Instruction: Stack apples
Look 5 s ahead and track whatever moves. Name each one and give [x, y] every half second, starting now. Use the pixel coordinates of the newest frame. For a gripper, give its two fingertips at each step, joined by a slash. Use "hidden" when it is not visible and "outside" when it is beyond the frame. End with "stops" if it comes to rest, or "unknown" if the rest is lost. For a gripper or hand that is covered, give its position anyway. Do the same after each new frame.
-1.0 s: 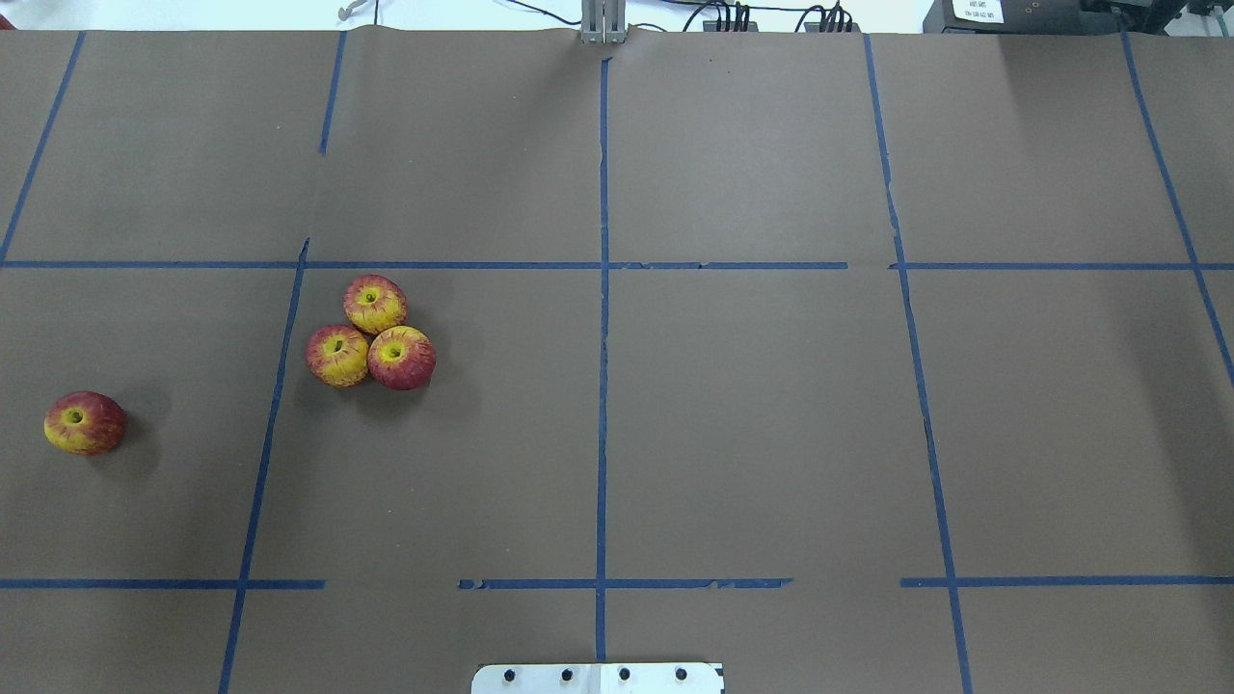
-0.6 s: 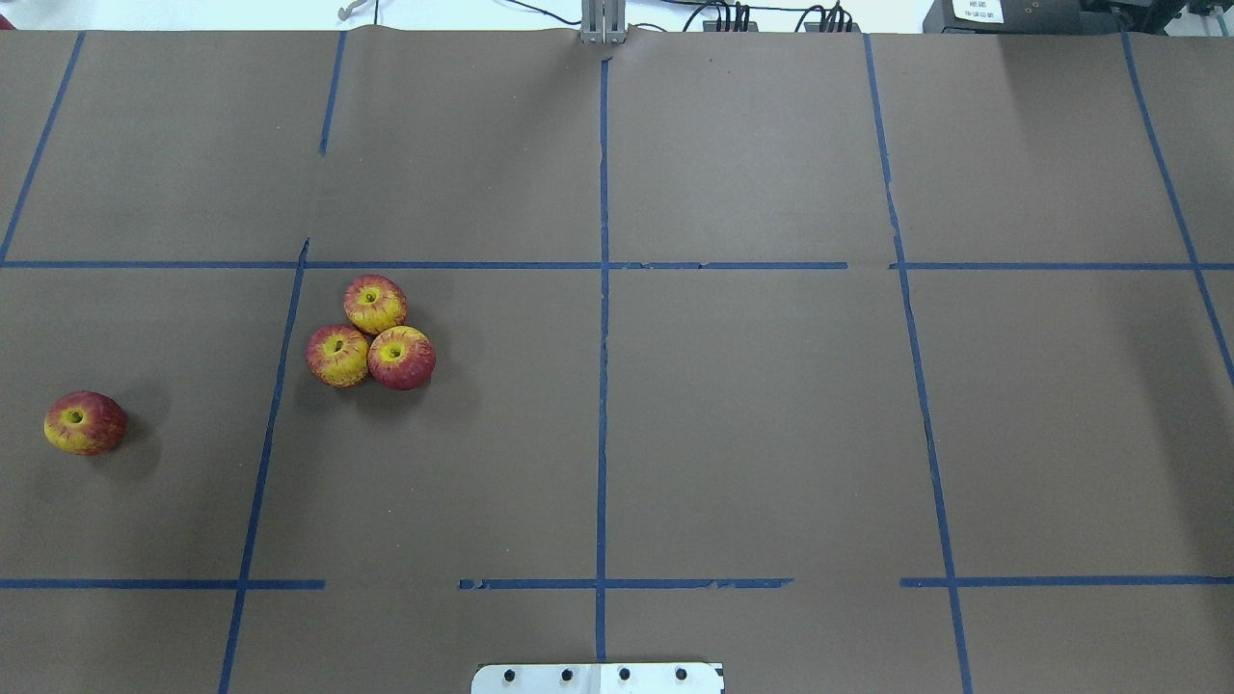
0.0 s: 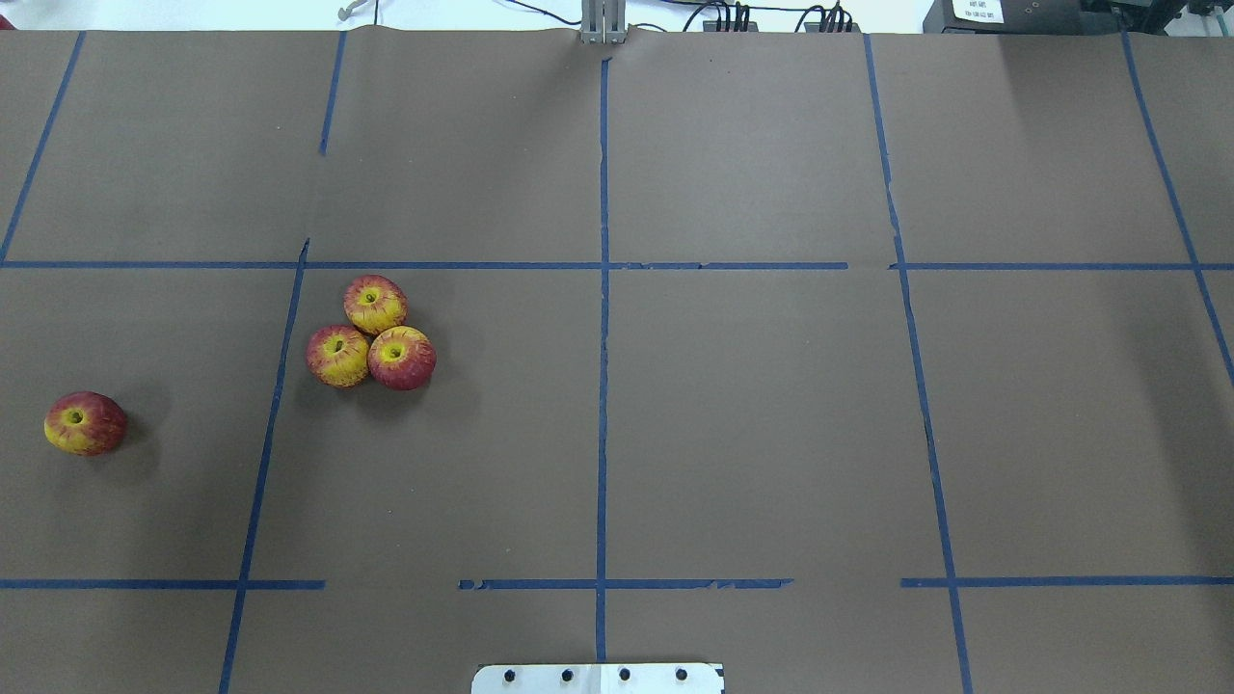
red-yellow apple: [85, 424] [85, 424] [85, 424] [85, 424] [80, 429] [90, 430] [87, 432] [93, 428] [159, 394] [269, 338] [336, 332]
robot's left gripper: outside outside/[15, 319] [26, 380]/[98, 381] [48, 407]/[121, 406] [48, 416]/[122, 415] [37, 423]/[113, 422] [39, 432]/[115, 431] [59, 436]/[118, 437] [135, 399]/[189, 398] [250, 340]/[306, 334] [321, 343]/[377, 335]

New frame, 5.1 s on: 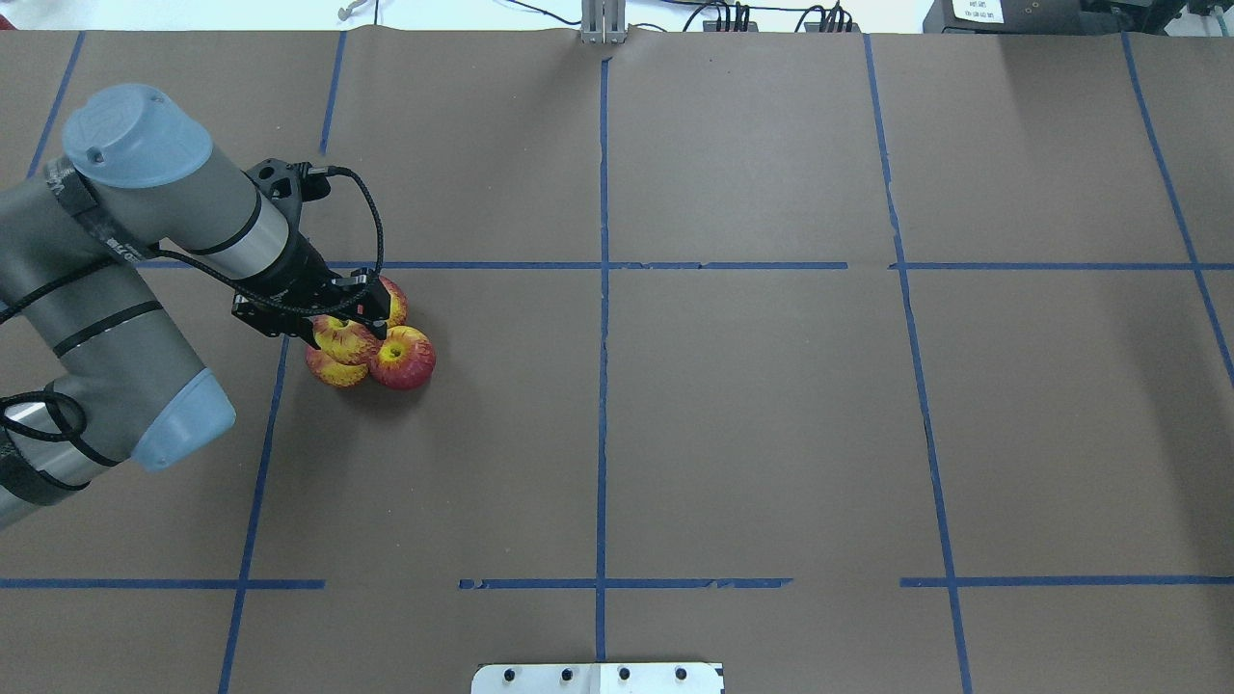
robot's left gripper: [324, 342]/[379, 335] [325, 339]/[381, 332] [325, 339]/[381, 332] [314, 337]/[386, 329] [305, 328]/[379, 319] [207, 254]/[289, 240] outside/[36, 231] outside outside outside outside

